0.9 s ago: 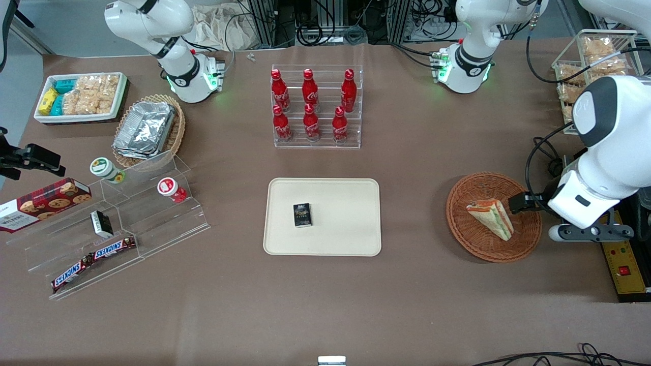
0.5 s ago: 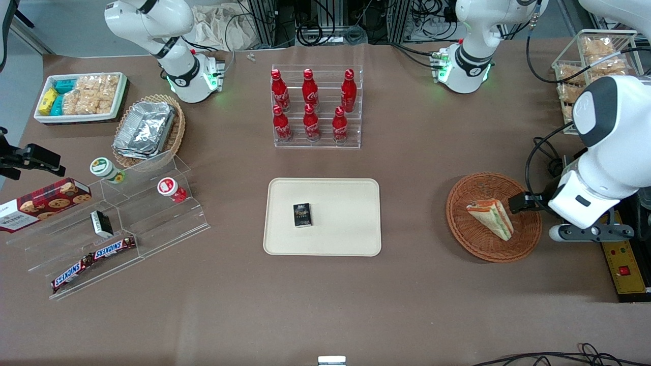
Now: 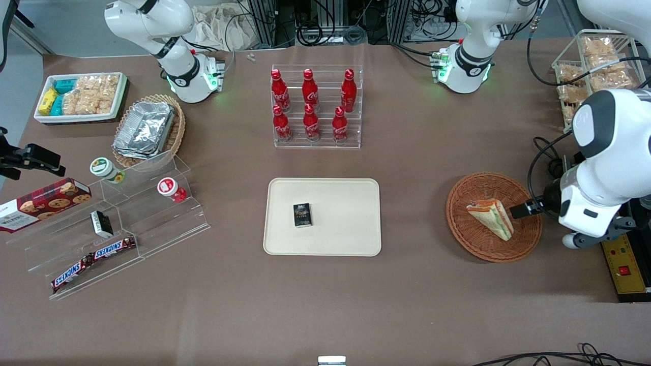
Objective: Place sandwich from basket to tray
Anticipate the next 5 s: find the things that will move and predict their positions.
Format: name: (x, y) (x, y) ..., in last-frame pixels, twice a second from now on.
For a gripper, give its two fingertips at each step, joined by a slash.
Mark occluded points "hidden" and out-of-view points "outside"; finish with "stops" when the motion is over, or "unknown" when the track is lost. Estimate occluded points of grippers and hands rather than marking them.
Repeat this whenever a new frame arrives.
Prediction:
triangular sandwich: (491, 218) (491, 218) (491, 218) (491, 218) (491, 218) (492, 217) (494, 217) (516, 208) hidden hidden hidden
gripper: (518, 219)/(550, 207) (517, 235)/(535, 213) (505, 233)/(519, 209) (500, 225)/(514, 202) (497, 224)/(510, 201) (493, 224)/(504, 203) (496, 222)/(501, 213) (521, 209)/(525, 204) (463, 204)/(470, 203) (388, 205)/(394, 206) (370, 217)/(376, 217)

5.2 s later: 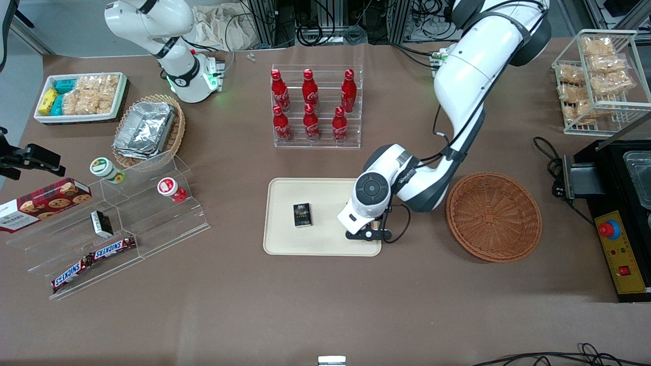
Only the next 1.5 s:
gripper: (365, 215)/(371, 215) (358, 214)/(372, 214) (379, 209)/(412, 207) (468, 187)/(506, 184)

